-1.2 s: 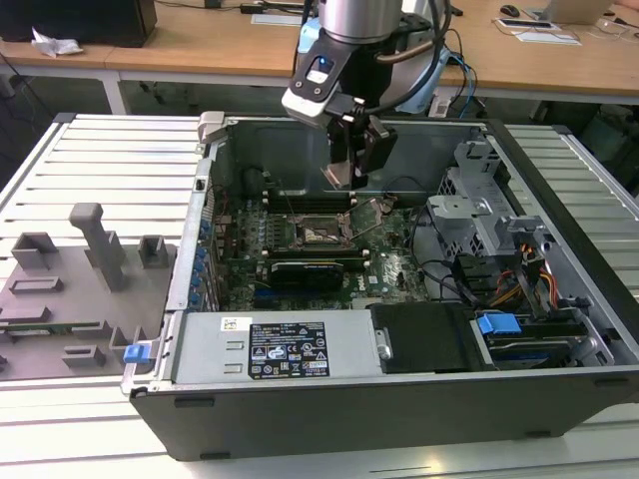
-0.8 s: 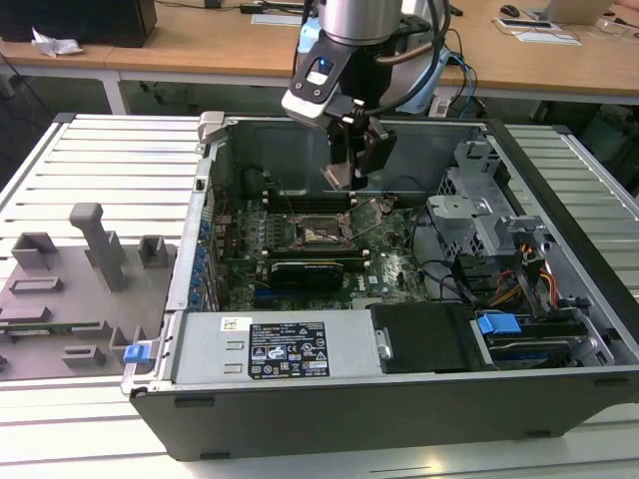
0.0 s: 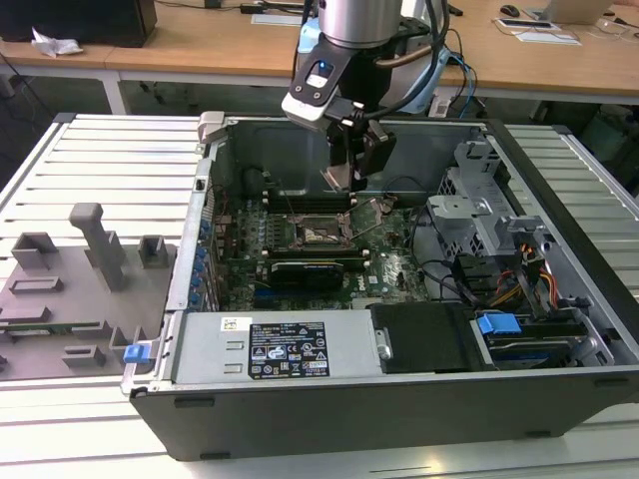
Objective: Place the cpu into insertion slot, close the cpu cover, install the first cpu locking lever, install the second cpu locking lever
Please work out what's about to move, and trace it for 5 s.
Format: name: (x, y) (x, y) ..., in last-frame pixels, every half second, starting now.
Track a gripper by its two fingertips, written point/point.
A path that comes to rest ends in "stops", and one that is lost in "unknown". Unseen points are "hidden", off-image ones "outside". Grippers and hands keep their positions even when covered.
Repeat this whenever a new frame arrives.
silver square CPU: (338, 177) (338, 178) (338, 179) (338, 180) (337, 182) (337, 186) (337, 191) (336, 196) (336, 201) (335, 205) (335, 206)
gripper: (354, 190)/(338, 169) (354, 191)/(338, 170) (354, 192)/(338, 171) (354, 193)/(338, 172) (354, 194)/(338, 174) (353, 196)/(337, 176) (352, 204)/(338, 183) (350, 209)/(340, 187) (348, 216)/(340, 194) (345, 222)/(339, 200) (343, 222)/(338, 200)

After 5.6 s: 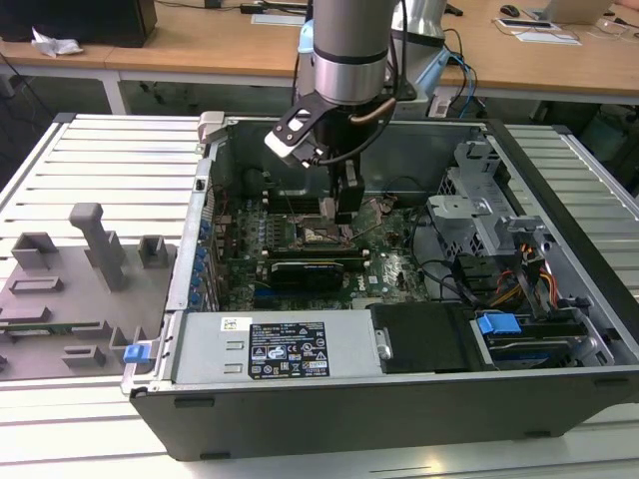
silver square CPU: (333, 208) (332, 210) (332, 210) (330, 211) (329, 211) (329, 211) (327, 214) (325, 217) (324, 220) (323, 222) (322, 225)
gripper: (341, 223)/(337, 201) (341, 225)/(336, 203) (339, 226)/(334, 204) (337, 225)/(333, 204) (336, 226)/(332, 205) (335, 226)/(331, 205) (333, 229)/(329, 208) (331, 232)/(327, 211) (327, 235)/(323, 214) stops

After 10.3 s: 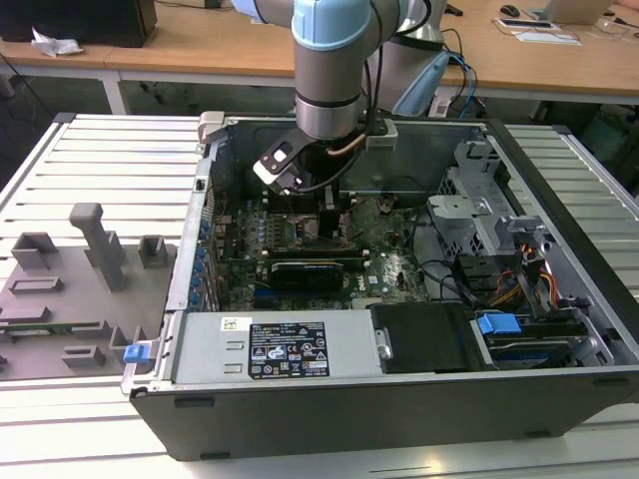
gripper: (324, 239)/(321, 216) (323, 230)/(322, 222) (323, 225)/(323, 225) stops

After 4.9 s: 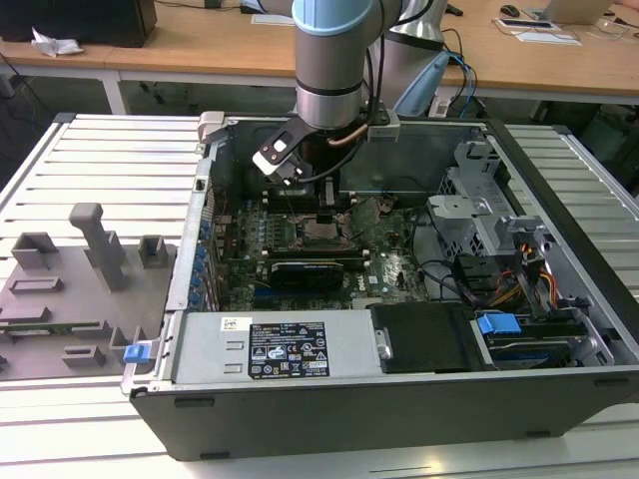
gripper: (323, 223)/(323, 222) (323, 222)/(323, 222) (323, 221)/(323, 221) (324, 216)/(324, 216) (325, 208)/(325, 208) (332, 206)/(332, 206) (342, 206)/(342, 205) (347, 205)/(347, 204) (349, 203)/(349, 203) stops

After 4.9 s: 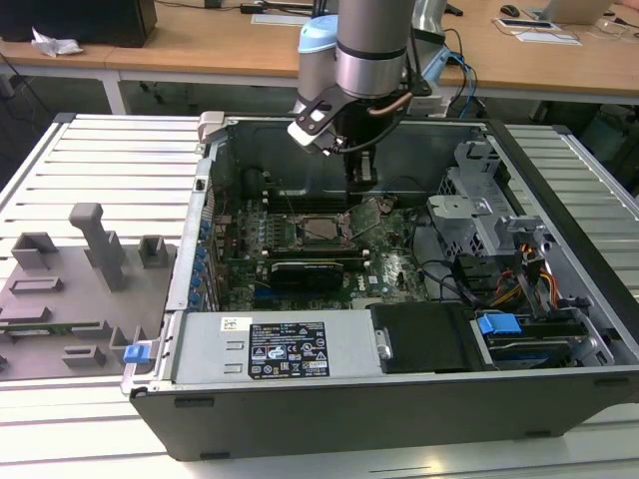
gripper: (353, 203)/(352, 203) (354, 203)/(354, 203) (355, 203)/(355, 203) (358, 203)/(358, 203) (360, 203)/(360, 203) (361, 203)/(361, 203) (363, 203)/(363, 203) (364, 203)/(364, 203) (366, 203)/(366, 203) stops

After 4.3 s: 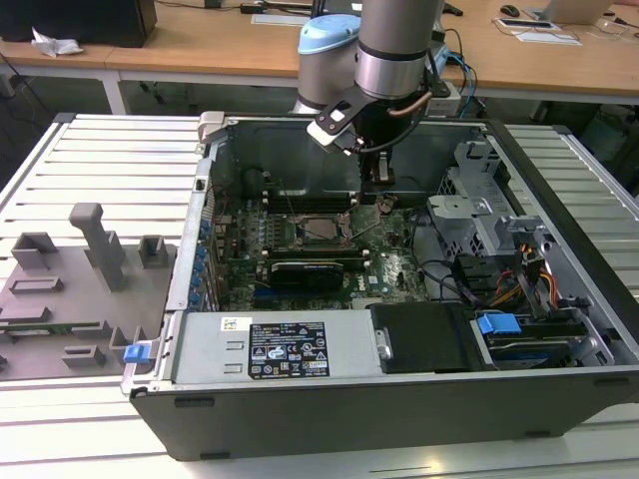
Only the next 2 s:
gripper: (366, 203)/(366, 203) (368, 203)/(368, 203) (373, 203)/(373, 203) (379, 203)/(379, 203) (388, 204)/(388, 204)

